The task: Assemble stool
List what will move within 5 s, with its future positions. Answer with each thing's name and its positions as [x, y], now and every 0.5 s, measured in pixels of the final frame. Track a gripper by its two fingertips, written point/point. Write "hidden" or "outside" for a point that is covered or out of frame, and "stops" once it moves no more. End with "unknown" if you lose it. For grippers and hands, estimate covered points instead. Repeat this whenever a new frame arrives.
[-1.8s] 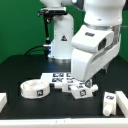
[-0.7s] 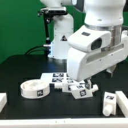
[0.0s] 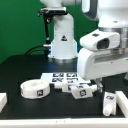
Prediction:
white stool leg: [110, 104] [110, 104] [110, 104] [110, 104] [107, 104] [104, 102] [101, 100] [101, 100] [101, 100] [101, 100] [102, 100]
gripper: [103, 91]/[123, 86] [100, 94]/[122, 91] [98, 97]/[120, 94] [95, 104]/[117, 101] [96, 106]/[117, 102] [105, 104]/[108, 104] [107, 103]/[107, 103] [97, 96]/[105, 95] [85, 101]/[109, 98] [91, 103]/[112, 102] [96, 102]/[107, 102]

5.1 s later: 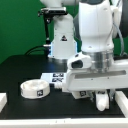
white stool leg: [102, 100] [105, 93] [107, 82] [109, 77] [110, 80] [111, 84] [110, 85] stops
gripper: [96, 101]/[107, 100] [99, 96]/[109, 95] [102, 81]/[113, 80] [105, 79]/[114, 78] [105, 81]/[114, 80] [106, 88]/[114, 87] [99, 84]/[116, 82] [79, 75]/[97, 72] [69, 76]/[86, 72] [43, 79]/[61, 74] [29, 80]/[47, 74]

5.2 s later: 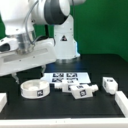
round white stool seat: [35, 89] [35, 89] [35, 89] [36, 88] [38, 85] [48, 87] [61, 91] [79, 99] [91, 108] [103, 111] [108, 112]
gripper: [20, 82]/[39, 77] [20, 84]/[38, 79] [16, 88]/[34, 83] [18, 89]/[32, 85] [23, 87]/[24, 87] [29, 88]/[29, 88] [43, 92]/[44, 92] [64, 102]/[65, 102] [72, 108]/[73, 108] [87, 112]/[88, 112] [84, 112]/[92, 112]

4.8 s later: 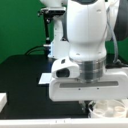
white stool leg: [110, 85] [110, 85] [110, 85] [110, 85] [110, 85] [110, 85] [110, 85] [111, 84] [112, 83] [112, 83] [111, 84]
gripper: [88, 112]/[89, 112] [82, 106]/[101, 106] [84, 97]/[108, 96] [99, 92]/[121, 90] [101, 86]/[122, 84] [100, 82]/[120, 80] [102, 86]/[120, 85] [107, 87]/[119, 87] [109, 84]/[115, 82] [114, 85]/[116, 82] [115, 86]/[113, 82]

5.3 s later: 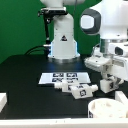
white stool leg: [111, 84] [109, 85] [107, 86] stops
gripper: [114, 87]/[108, 85] [113, 88]/[105, 86] [111, 88]/[102, 87] [115, 82]/[97, 80] [114, 84]/[101, 79] [111, 83]/[108, 78] [105, 83]/[113, 78] [102, 81]/[119, 79] [100, 81]/[120, 82] [98, 81]/[117, 82] [96, 82]/[116, 83]

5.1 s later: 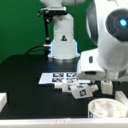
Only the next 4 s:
white stool leg: [107, 86] [107, 86] [107, 86] [107, 86] [107, 86] [107, 84] [107, 75] [109, 70] [110, 69]
gripper: [97, 83]/[116, 83] [97, 81]/[117, 83] [98, 80]/[117, 82] [97, 82]/[115, 86] [99, 83]/[113, 86] [102, 81]/[111, 83] [102, 72]/[112, 73] [102, 65]/[113, 65] [101, 69]/[113, 69]

